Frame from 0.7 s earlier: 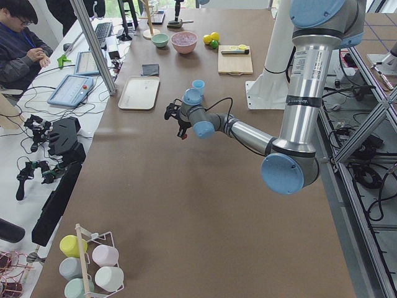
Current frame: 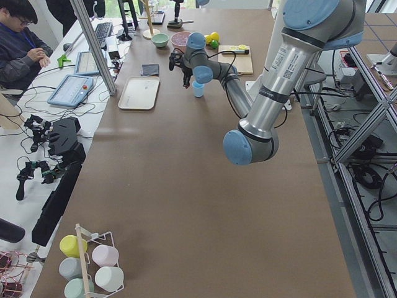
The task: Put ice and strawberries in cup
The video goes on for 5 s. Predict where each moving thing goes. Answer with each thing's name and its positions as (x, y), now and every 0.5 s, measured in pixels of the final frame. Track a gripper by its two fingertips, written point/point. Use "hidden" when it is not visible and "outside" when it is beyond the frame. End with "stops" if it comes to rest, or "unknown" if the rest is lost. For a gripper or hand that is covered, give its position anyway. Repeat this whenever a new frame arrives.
red strawberry: (187, 87) (200, 80) (203, 79) (201, 81) (200, 82) hidden hidden hidden hidden hidden hidden
robot's left gripper: (186, 85)/(186, 81) (203, 78)/(204, 74) (201, 79)/(201, 76) (199, 82)/(199, 78) (197, 82)/(197, 79) (194, 86)/(196, 75) (175, 89)/(181, 79) (142, 118)/(152, 107) (126, 178)/(140, 163) (145, 216)/(154, 194) (151, 222)/(159, 199)
robot's right gripper: (176, 24)/(176, 19) (176, 25)/(176, 20) (176, 24)/(176, 20) (177, 24)/(177, 20) (177, 26)/(177, 21) (177, 26)/(177, 21) (177, 25)/(177, 21) (180, 19)/(180, 14) (194, 12)/(194, 8) (199, 11)/(200, 7) (199, 12)/(200, 7)

